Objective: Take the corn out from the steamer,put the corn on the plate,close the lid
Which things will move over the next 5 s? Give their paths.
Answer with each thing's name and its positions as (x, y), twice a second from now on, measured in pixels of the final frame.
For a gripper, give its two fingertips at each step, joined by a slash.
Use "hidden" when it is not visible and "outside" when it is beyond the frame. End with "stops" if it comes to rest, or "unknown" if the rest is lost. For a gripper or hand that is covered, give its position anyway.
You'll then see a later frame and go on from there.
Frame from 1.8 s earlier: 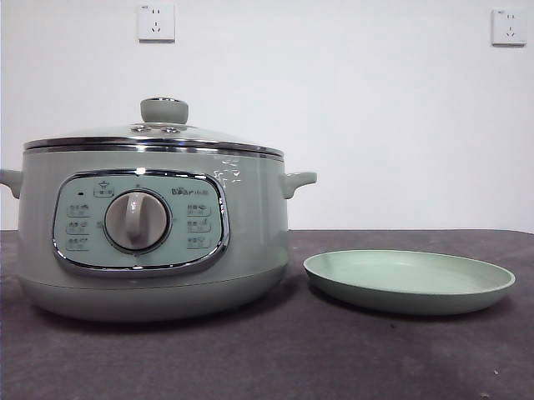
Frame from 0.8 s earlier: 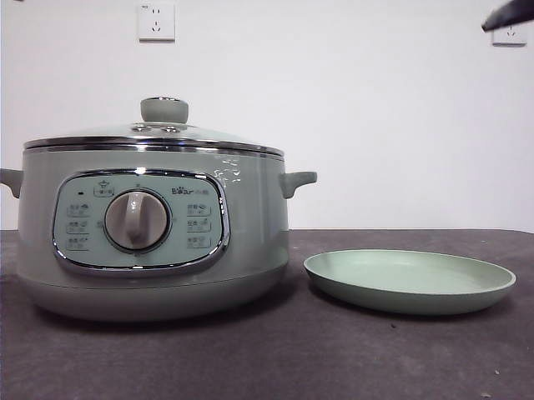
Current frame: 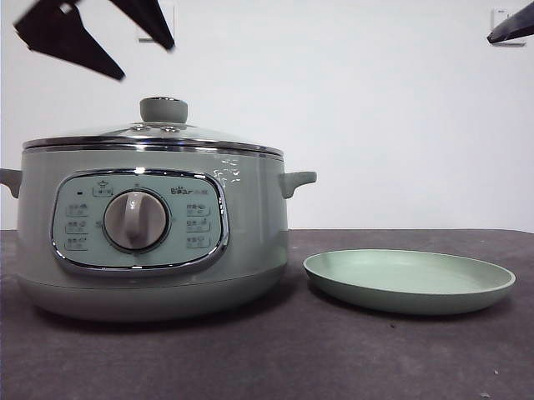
glass steamer lid with knob: (154, 132) (154, 132) (153, 132) (147, 119) hidden hidden hidden hidden (119, 1) (105, 3) (98, 4)
yellow corn cob: hidden hidden hidden hidden hidden hidden hidden hidden (338, 59) (406, 147) (407, 246)
left gripper: (123, 78)/(171, 48) (140, 125)/(195, 115) (147, 119)/(191, 116) (137, 97)/(181, 94) outside outside outside outside outside outside outside
right gripper: (488, 39)/(532, 54) (488, 39)/(532, 54) (487, 39)/(532, 53) (456, 26)/(532, 39) (322, 63)/(397, 78) (176, 103)/(232, 124) (163, 210)/(218, 221) (167, 229)/(202, 223) (313, 73)/(342, 71) (381, 160)/(413, 155) (382, 257)/(415, 244)

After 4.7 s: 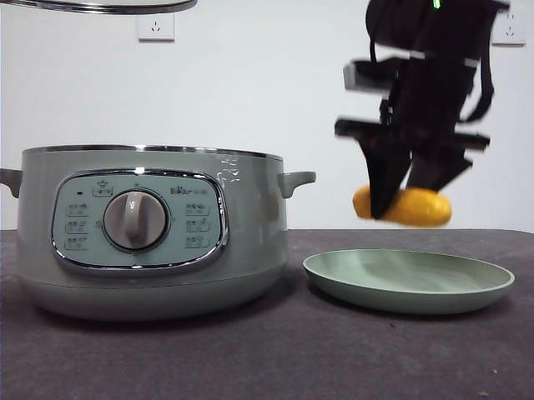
glass steamer lid with knob: (98, 4) (98, 4) (98, 4) (103, 13) (122, 55) (149, 93) (159, 106) (152, 125) (155, 124) (153, 132) (150, 132)
yellow corn cob: (403, 206) (409, 263) (414, 268) stops
left gripper: outside outside outside outside (113, 33)/(161, 33) (142, 67)/(187, 65) (154, 82)/(197, 79) (148, 105)/(192, 103) (151, 103)/(195, 101) (148, 118)/(193, 116) (143, 116)/(189, 113)
right gripper: (377, 217)/(412, 207) (384, 273)/(417, 260) (374, 274)/(429, 267) (370, 234)/(437, 232) (381, 140)/(452, 147) (398, 89)/(471, 103) (414, 71)/(487, 86) (419, 74)/(493, 88) stops

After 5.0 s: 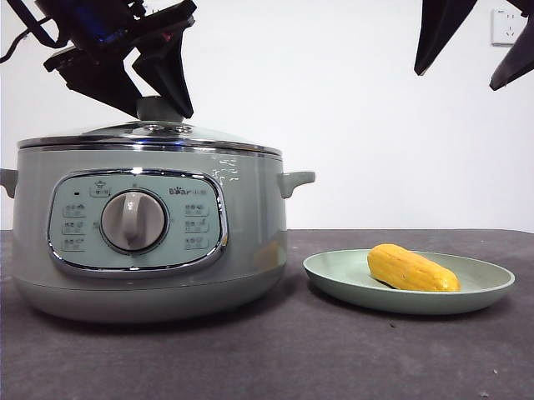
left gripper: (144, 118)/(189, 116) (122, 61)/(169, 51) (104, 16)/(153, 0) (30, 25)/(17, 0) (29, 43)/(7, 2) outside outside outside outside outside outside
right gripper: (419, 74)/(493, 88) (429, 63)/(500, 77) (449, 33)/(505, 47) (503, 26)/(524, 44) (525, 36)/(532, 57) (524, 38)/(532, 58) (524, 38)/(532, 58) (524, 38)/(532, 58) (524, 38)/(532, 58) (524, 38)/(532, 58) outside

